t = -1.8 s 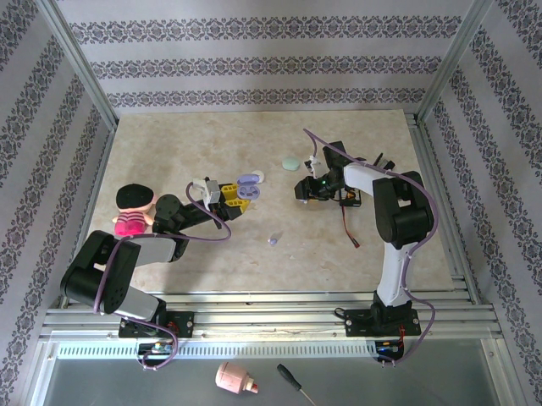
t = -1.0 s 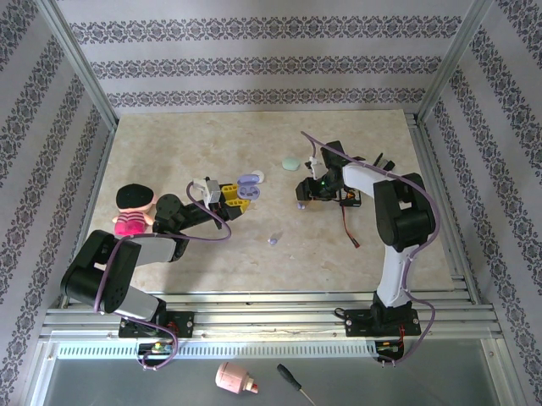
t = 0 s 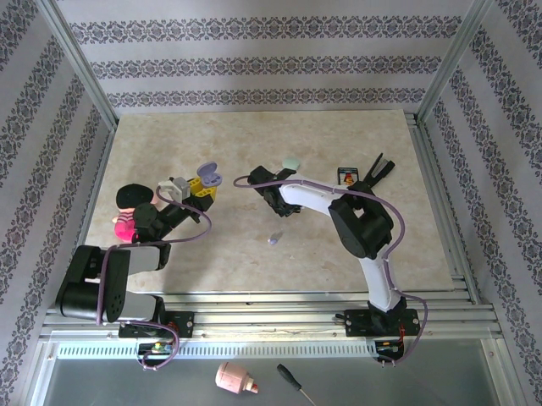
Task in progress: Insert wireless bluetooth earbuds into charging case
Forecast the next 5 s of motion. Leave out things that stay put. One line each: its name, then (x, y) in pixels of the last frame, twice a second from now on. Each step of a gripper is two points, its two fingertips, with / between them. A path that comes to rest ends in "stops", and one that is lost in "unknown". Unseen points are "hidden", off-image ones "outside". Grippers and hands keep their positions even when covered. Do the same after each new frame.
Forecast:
purple charging case: (209, 174) (208, 174) (209, 175) (210, 176) (212, 177) (223, 181) (233, 184) (239, 186) stops
robot's left gripper: (208, 180)/(214, 185) (207, 180)/(213, 185) (208, 180)/(213, 186) (208, 180)/(214, 186) (210, 182)/(215, 188) (219, 185)/(224, 191) (232, 188)/(236, 195) (236, 190)/(239, 197) (242, 193)/(244, 200) stops
robot's right gripper: (291, 204)/(299, 199) (294, 206)/(300, 201) (295, 205)/(300, 201) (299, 203)/(302, 200) (295, 201)/(299, 199) (296, 200)/(301, 200) (276, 193)/(281, 193) (253, 187)/(258, 187) (247, 184)/(251, 183) (247, 186)/(251, 185) (245, 188)/(252, 186)

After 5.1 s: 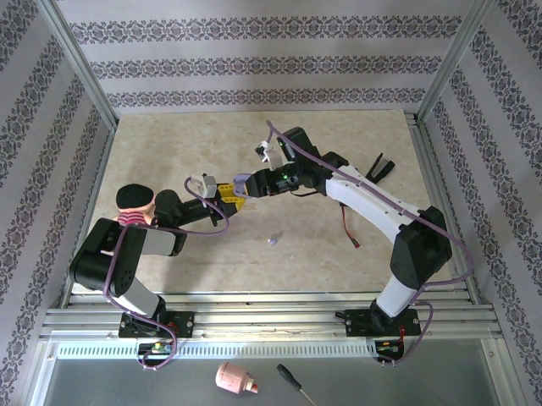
purple charging case: (243, 186) (233, 177) (225, 173) (225, 173) (225, 173) (225, 174) (225, 174) (225, 175) (226, 175) (227, 177) (237, 185)
purple earbud: (273, 241) (273, 241) hidden hidden hidden (266, 237) (265, 236) (264, 236) (263, 237) (265, 236) (268, 226)
robot's left gripper: (241, 190)/(244, 197) (230, 181)/(234, 188) (223, 177)/(228, 184) (223, 178)/(228, 184) (224, 179)/(228, 185) (224, 179)/(228, 186) (223, 179)/(228, 185) (224, 179)/(228, 185) (224, 180)/(228, 186) (224, 181)/(229, 187) (235, 191)/(239, 198)
robot's right gripper: (244, 188)/(254, 186) (265, 204)/(276, 200) (267, 242)/(279, 242) (261, 241)/(272, 244) (259, 238)/(269, 241) (260, 232)/(270, 234) (259, 227)/(268, 230) (257, 230)/(264, 233) (259, 231)/(264, 233) (262, 231)/(265, 233) (264, 204)/(269, 204)

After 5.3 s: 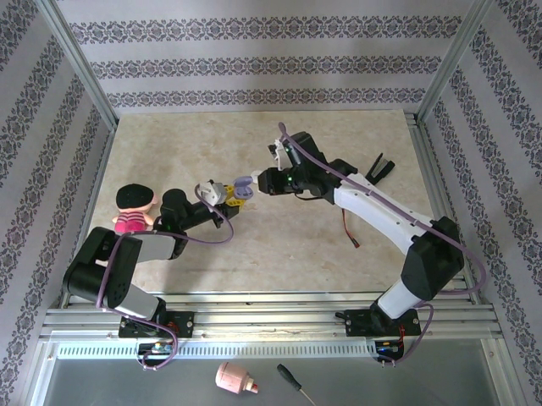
purple charging case: (243, 188) (244, 186) (244, 184) (244, 183) (244, 183) (244, 184) (244, 183) (243, 176) (242, 174) (250, 177) (259, 186)
robot's left gripper: (240, 191)/(244, 198) (242, 188)/(246, 195) (242, 187)/(246, 194) (241, 186)/(246, 193) (241, 184)/(246, 191) (242, 187)/(246, 194) (240, 184)/(245, 191) (240, 175)/(245, 181) (241, 174)/(245, 180) (235, 174)/(250, 196) (235, 186)/(249, 213)
robot's right gripper: (257, 182)/(261, 182) (244, 177)/(249, 177) (239, 180)/(243, 180) (235, 183)/(242, 182) (242, 170)/(258, 167) (241, 166)/(256, 165) (248, 177)/(264, 176) (247, 170)/(255, 179) (244, 170)/(246, 175) (251, 173)/(253, 177) (269, 197)/(273, 200)

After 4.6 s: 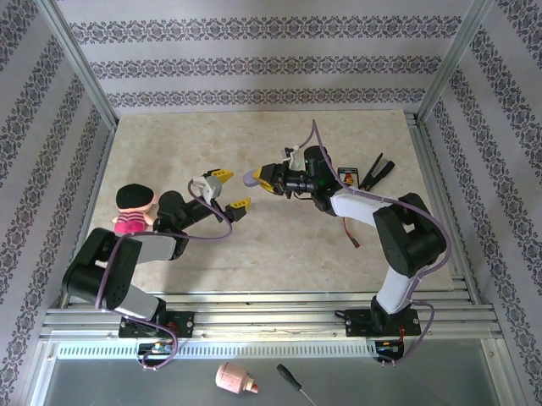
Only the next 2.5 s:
purple charging case: (252, 178) (260, 188) (268, 198) (274, 206) stops
robot's left gripper: (234, 174)/(250, 198) (237, 190)/(250, 216) (236, 190)/(250, 217) (195, 176)/(222, 192) (163, 191)/(193, 195) (163, 188)/(191, 189)
robot's right gripper: (255, 175)/(257, 178) (271, 199)/(275, 202) (270, 198)/(283, 204) (302, 172)/(327, 176) (351, 181)/(381, 181) (355, 182)/(384, 184)

